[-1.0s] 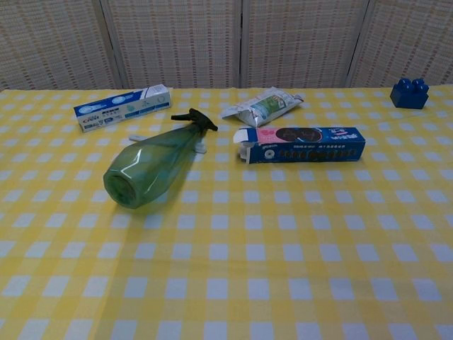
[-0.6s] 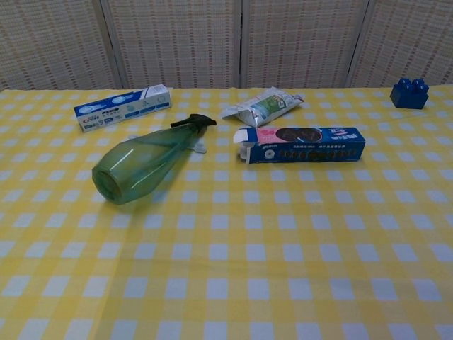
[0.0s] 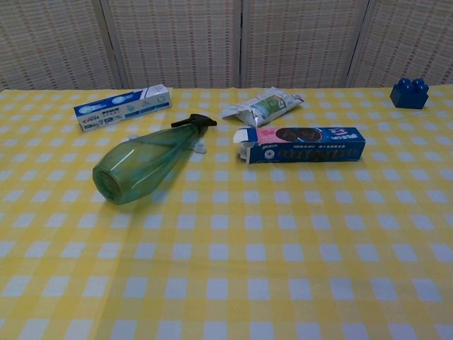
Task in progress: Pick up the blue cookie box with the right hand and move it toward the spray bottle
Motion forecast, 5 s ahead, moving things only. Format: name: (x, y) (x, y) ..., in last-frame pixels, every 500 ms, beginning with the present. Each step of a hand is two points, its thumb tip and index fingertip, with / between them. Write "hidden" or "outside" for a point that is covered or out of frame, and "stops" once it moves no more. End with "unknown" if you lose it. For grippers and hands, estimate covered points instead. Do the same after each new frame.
blue cookie box: (302, 144) (302, 144) (302, 144) (302, 144) (300, 145) (285, 113) (302, 118) (311, 97) (321, 63) (318, 62) (294, 101)
small blue cookie packet: hidden hidden hidden hidden hidden hidden hidden (251, 151) (246, 146) (243, 144) (243, 144)
small blue cookie packet: hidden hidden hidden hidden hidden hidden hidden hidden (263, 103) (225, 129) (224, 131)
five-fingered robot hand: outside (408, 137)/(371, 88) (362, 140)/(334, 99) (351, 151)/(331, 125) (350, 154)/(336, 130) (342, 116)/(331, 86) (356, 107)/(336, 79) (364, 80)/(341, 52) (379, 47)/(355, 17) (379, 49)/(355, 17) (356, 90)/(333, 59)

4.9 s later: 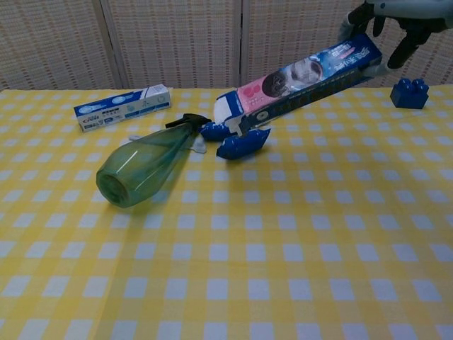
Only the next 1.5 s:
blue cookie box: (299, 84) (280, 147) (274, 163) (271, 171)
five-fingered robot hand: (363, 73)/(340, 40) (335, 137)/(313, 109) (373, 135)/(344, 95) (399, 132)/(365, 82)

